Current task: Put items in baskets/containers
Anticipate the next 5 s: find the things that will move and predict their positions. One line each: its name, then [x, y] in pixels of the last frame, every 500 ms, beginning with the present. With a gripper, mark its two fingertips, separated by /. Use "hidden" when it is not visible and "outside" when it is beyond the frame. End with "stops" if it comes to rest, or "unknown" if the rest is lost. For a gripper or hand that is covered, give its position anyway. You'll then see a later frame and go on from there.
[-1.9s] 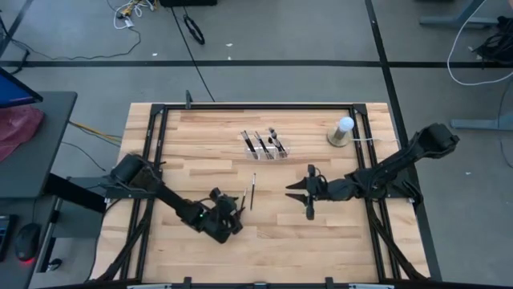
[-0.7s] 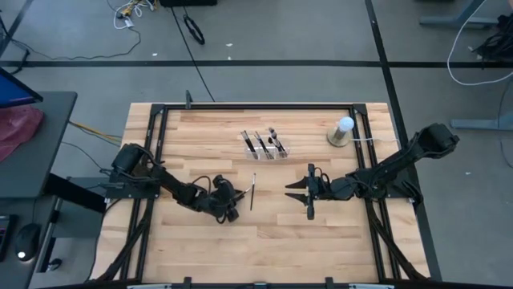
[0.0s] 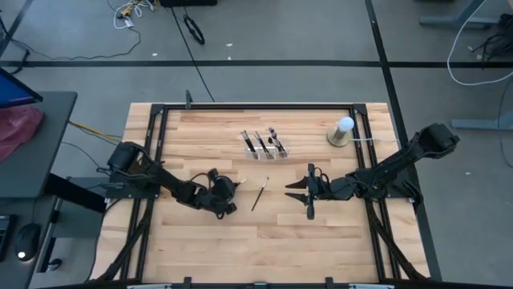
slim black makeup brush: [232, 187] [253, 186] [261, 193] [261, 193] [261, 193] [261, 193] [266, 188] [271, 182] [277, 177] [274, 166] [271, 156]
robot's left gripper: [237, 185]/[238, 185] [257, 183]/[258, 184] [266, 191]/[267, 193] [266, 191]/[267, 192] [266, 191]/[267, 193] [266, 191]/[266, 193] [266, 191]/[266, 192] [266, 192]/[266, 193] [261, 185]/[264, 194] [243, 180]/[249, 189] [244, 178]/[249, 186]
robot's right gripper: [285, 193]/[285, 187] [275, 192]/[277, 183] [269, 202]/[269, 191] [268, 196]/[268, 188] [269, 198]/[269, 189] [269, 194]/[269, 188] [269, 199]/[269, 190] [269, 195]/[269, 194] [277, 178]/[278, 178] [283, 149]/[283, 149] [272, 144]/[272, 143]

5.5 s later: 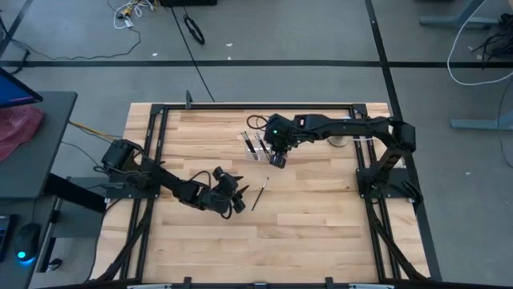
slim black makeup brush: [260, 194] [260, 194] [260, 194] [260, 194] [260, 194] [260, 194] [258, 193] [257, 192] [259, 192] [267, 193] [275, 195]
robot's left gripper: [244, 177]/[249, 185] [244, 176]/[249, 184] [244, 176]/[249, 184] [244, 177]/[249, 185] [252, 190]/[256, 199] [257, 185]/[261, 193] [250, 187]/[254, 195] [255, 189]/[256, 194] [257, 189]/[257, 190] [275, 188]/[275, 188] [271, 192]/[272, 194]
robot's right gripper: [272, 148]/[272, 148] [272, 148]/[273, 146] [267, 144]/[269, 136] [266, 152]/[268, 143] [285, 194]/[286, 187] [284, 190]/[286, 183] [283, 190]/[285, 184] [282, 190]/[284, 184] [285, 192]/[286, 185] [292, 192]/[294, 183] [286, 196]/[288, 185]

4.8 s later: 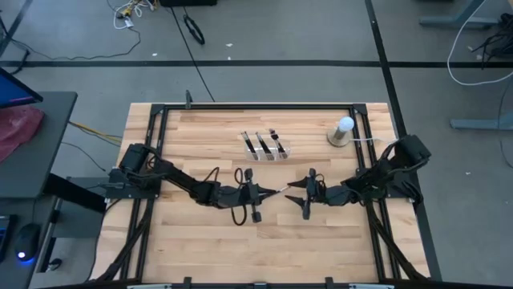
slim black makeup brush: [272, 194] [276, 198] [276, 202] [275, 201] [274, 200] [272, 199] [270, 198] [274, 200] [289, 202] [292, 207] [292, 207]
robot's left gripper: [276, 191]/[276, 191] [269, 188]/[271, 197] [269, 189]/[270, 196] [277, 196]/[281, 204] [266, 191]/[272, 197] [263, 193]/[267, 198] [262, 200]/[263, 201] [272, 198]/[272, 199] [290, 201]/[290, 201] [294, 205]/[295, 206] [294, 205]/[295, 206]
robot's right gripper: [285, 196]/[287, 185] [291, 199]/[292, 188] [292, 200]/[293, 189] [298, 213]/[297, 201] [308, 222]/[306, 210] [309, 222]/[307, 211] [309, 223]/[307, 211] [310, 220]/[308, 208] [307, 215]/[305, 204] [301, 211]/[300, 199] [301, 209]/[301, 203]

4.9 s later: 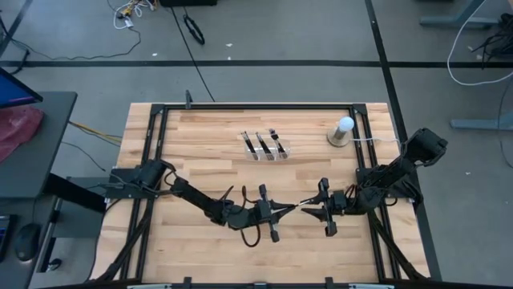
slim black makeup brush: [292, 207] [292, 206] [296, 189] [296, 155] [292, 147] [287, 145] [282, 143] stops
robot's left gripper: [294, 205]/[295, 206] [294, 204]/[295, 206] [274, 194]/[281, 208] [248, 192]/[256, 200] [248, 189]/[256, 196] [248, 189]/[256, 196] [249, 189]/[256, 196] [249, 189]/[256, 196] [249, 189]/[256, 196] [249, 185]/[257, 192] [250, 185]/[257, 191]
robot's right gripper: [302, 210]/[301, 203] [300, 205]/[300, 204] [301, 190]/[301, 190] [296, 156]/[296, 156] [287, 144]/[287, 144] [284, 145]/[284, 145] [283, 139]/[285, 135] [291, 140]/[294, 132] [325, 169]/[325, 164] [326, 169]/[326, 168] [320, 163]/[320, 162]

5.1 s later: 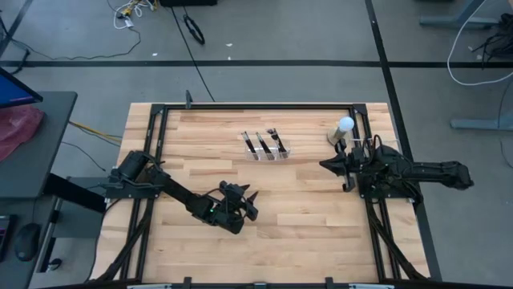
robot's left gripper: [250, 185]/[258, 191] [251, 184]/[259, 191] [271, 187]/[274, 191] [272, 172]/[272, 172] [244, 158]/[244, 158] [227, 159]/[227, 159] [221, 156]/[221, 156] [215, 157]/[215, 157] [205, 160]/[205, 160] [200, 161]/[200, 161] [200, 168]/[200, 169]

